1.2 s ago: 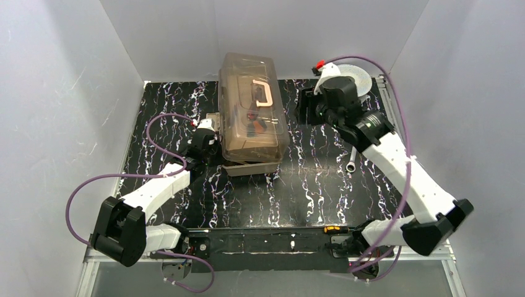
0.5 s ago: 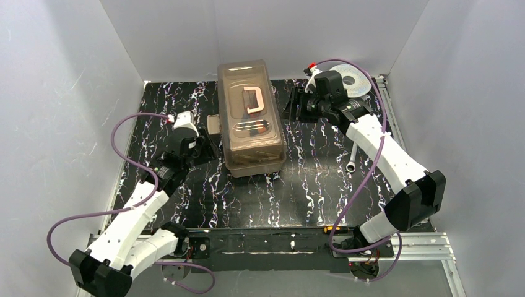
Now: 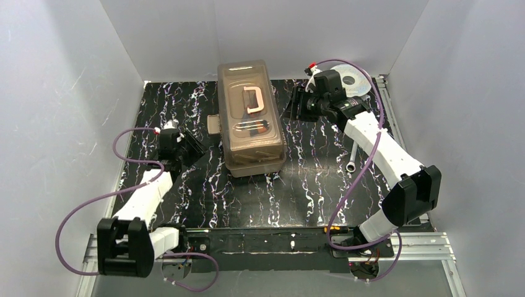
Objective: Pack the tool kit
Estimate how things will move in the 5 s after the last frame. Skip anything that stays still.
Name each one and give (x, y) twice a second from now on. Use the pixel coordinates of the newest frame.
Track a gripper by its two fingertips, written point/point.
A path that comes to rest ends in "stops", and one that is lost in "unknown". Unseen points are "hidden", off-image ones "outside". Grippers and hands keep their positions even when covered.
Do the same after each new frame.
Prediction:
translucent brown toolbox: (252, 120) (252, 120) (252, 120) (252, 120) (253, 118) (257, 115) (265, 118) (272, 120) stops
robot's left gripper: (202, 153)/(208, 149) (206, 151)/(208, 146) (213, 137)/(214, 132) (222, 122)/(222, 119) (226, 122)/(226, 119) (228, 109)/(228, 107) (227, 122)/(227, 120) (239, 139)/(241, 137) (218, 139)/(219, 136) (237, 130)/(237, 127) (243, 123)/(243, 121)
robot's right gripper: (283, 114)/(295, 116) (295, 110)/(307, 115) (285, 124)/(296, 128) (281, 130)/(289, 132) (282, 129)/(290, 132) (282, 130)/(291, 133) (288, 128)/(295, 131) (299, 118)/(307, 122) (299, 117)/(307, 121) stops

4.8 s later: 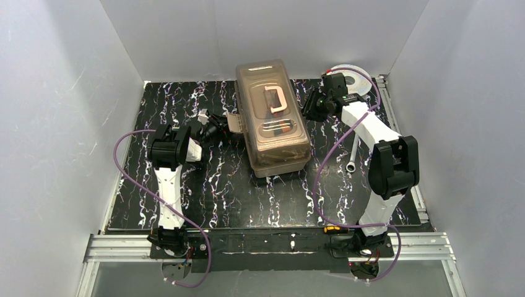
robot's left gripper: (243, 122)/(242, 120) (243, 125)/(243, 122) (241, 124)/(244, 122) (237, 131)/(241, 131) (240, 138)/(244, 138) (247, 140)/(251, 139) (222, 132)/(242, 127) (189, 154)/(212, 153) (185, 153)/(208, 155) (182, 149)/(204, 151) (181, 150)/(202, 150)
robot's right gripper: (299, 114)/(306, 117) (299, 114)/(306, 117) (301, 113)/(308, 117) (304, 113)/(311, 116) (304, 113)/(311, 116) (304, 113)/(312, 116) (314, 110)/(330, 119) (332, 139)/(352, 142) (342, 144)/(364, 145) (350, 145)/(368, 148) (352, 142)/(373, 148)

